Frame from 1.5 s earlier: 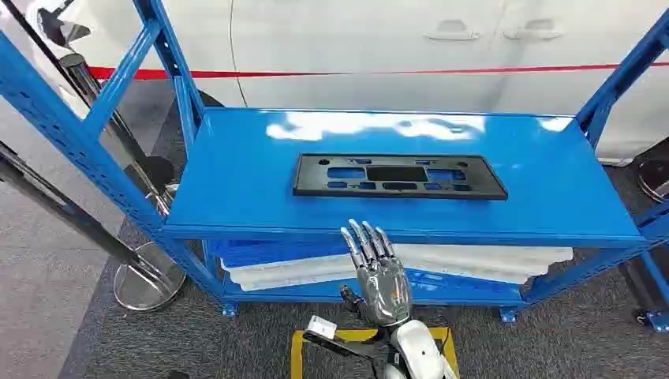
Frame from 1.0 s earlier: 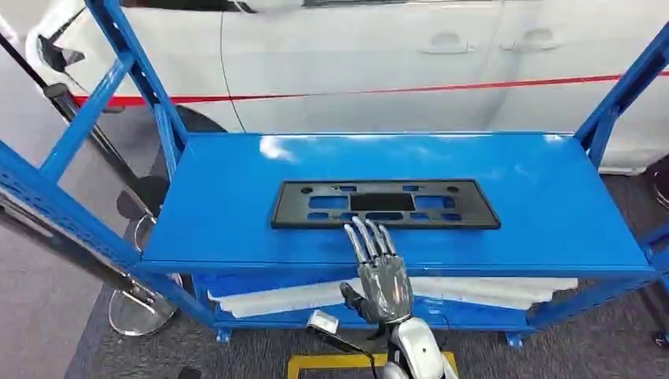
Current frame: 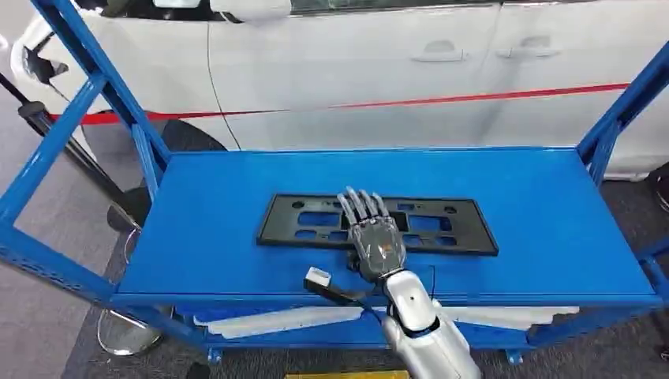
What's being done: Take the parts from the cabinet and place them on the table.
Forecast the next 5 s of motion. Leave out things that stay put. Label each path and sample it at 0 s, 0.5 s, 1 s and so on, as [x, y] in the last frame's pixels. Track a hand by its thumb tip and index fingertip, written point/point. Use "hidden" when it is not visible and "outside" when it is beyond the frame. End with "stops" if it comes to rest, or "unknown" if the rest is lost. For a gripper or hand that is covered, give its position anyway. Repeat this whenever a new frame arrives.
black plastic license plate holder: [376, 223] [383, 220] [389, 216] [395, 213] [400, 219] [406, 221] [353, 149] [402, 152] [408, 201] [415, 227] [424, 253]
five-fingered robot hand: [351, 255]/[340, 195] [362, 252]/[353, 195] [374, 249]/[366, 195] [385, 246]/[379, 196] [385, 248]/[384, 213] [387, 247]/[390, 219] [359, 214]/[378, 199] [372, 223]/[403, 206] [385, 261]/[414, 246] [389, 287]/[419, 273] [395, 312]/[427, 300]

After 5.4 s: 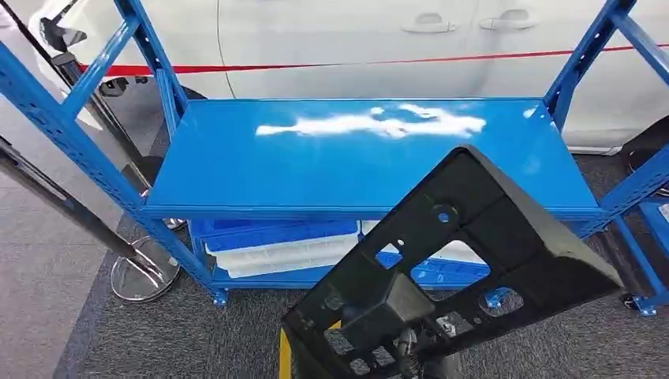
black plastic license plate holder: [441, 275] [444, 280] [444, 283] [443, 287] [444, 283] [446, 281] [434, 281] [426, 290] [431, 291] [455, 292] [466, 290]
five-fingered robot hand: [408, 331]/[440, 319] [411, 334]/[444, 322] [411, 339]/[445, 326] [412, 340]/[445, 329] [416, 334]/[448, 323] [420, 330]/[452, 319] [416, 329]/[444, 314] [411, 336]/[439, 321] [416, 340]/[445, 326] [432, 340]/[462, 328] [435, 338]/[469, 330]

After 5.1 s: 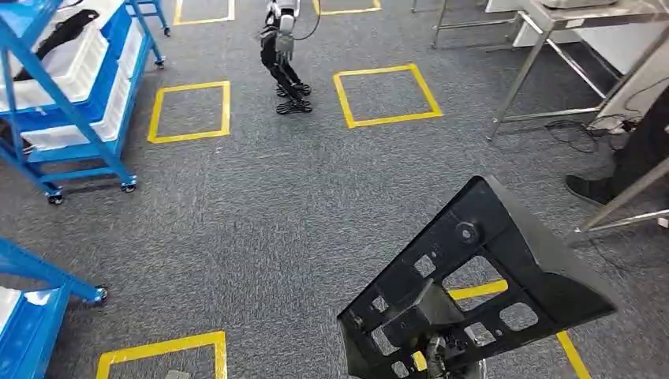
black plastic license plate holder: [467, 290] [467, 289] [463, 287] [458, 288] [458, 288] [459, 288] [458, 287] [449, 286] [445, 285] [436, 285] [421, 289]
five-fingered robot hand: [435, 337]/[469, 330] [436, 336]/[469, 328] [433, 336]/[465, 327] [431, 337]/[463, 326] [432, 337]/[463, 326] [434, 339]/[464, 328] [433, 339]/[464, 328] [430, 338]/[461, 325] [428, 338]/[457, 325] [422, 338]/[449, 322] [415, 342]/[436, 322]

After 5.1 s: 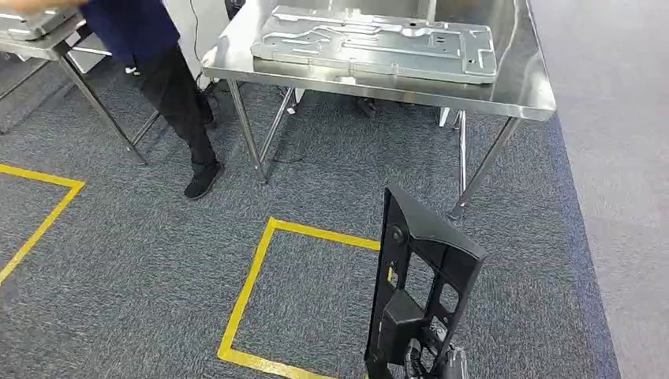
black plastic license plate holder: [418, 290] [420, 291] [426, 286] [438, 273] [448, 262] [434, 236] [439, 258] [454, 275] [470, 265] [487, 256] [480, 243]
five-fingered robot hand: [414, 342]/[434, 321] [415, 343]/[435, 323] [419, 339]/[441, 320] [430, 327]/[452, 311] [444, 314]/[467, 298] [454, 305]/[468, 280] [451, 317]/[450, 284] [452, 316]/[447, 283] [459, 302]/[459, 269] [466, 288]/[472, 254] [456, 277]/[459, 243]
standing person's right hand (as seen in image): outside outside [102, 134]/[112, 139] [59, 153]/[69, 161] [54, 189]/[65, 194] [45, 205]/[55, 211] [28, 231]/[39, 237] outside outside outside outside

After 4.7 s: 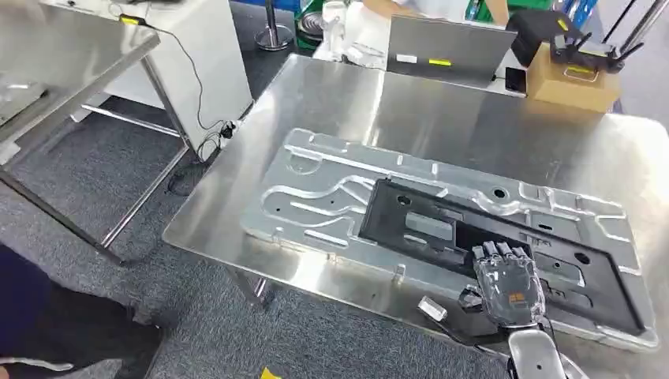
black plastic license plate holder: [493, 252] [470, 237] [441, 240] [437, 247] [426, 240] [416, 212] [421, 184] [414, 153] [407, 121] [409, 97] [411, 76]
five-fingered robot hand: [469, 283]/[477, 248] [447, 273]/[447, 240] [441, 277]/[426, 235] [440, 292]/[426, 231] [440, 300]/[427, 226] [442, 299]/[429, 222] [443, 303]/[429, 223] [441, 307]/[427, 226] [439, 310]/[426, 230] [424, 327]/[421, 253] [410, 342]/[417, 275]
seated person's hand: outside [437, 35]/[442, 40] [438, 47]/[442, 54] [436, 48]/[440, 56] [431, 44]/[435, 52] [428, 34]/[432, 40] [431, 28]/[435, 34] outside outside outside outside

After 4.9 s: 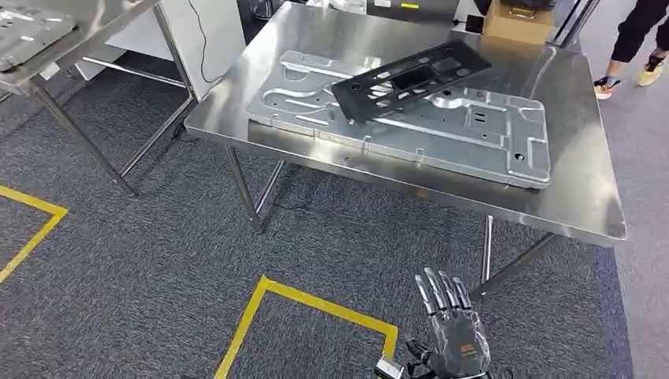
black plastic license plate holder: [412, 80] [410, 62] [408, 45] [419, 39] [445, 33] [498, 35] [566, 50] [608, 60] hidden hidden hidden
robot's right hand: [427, 297] outside outside outside outside outside outside outside outside outside outside

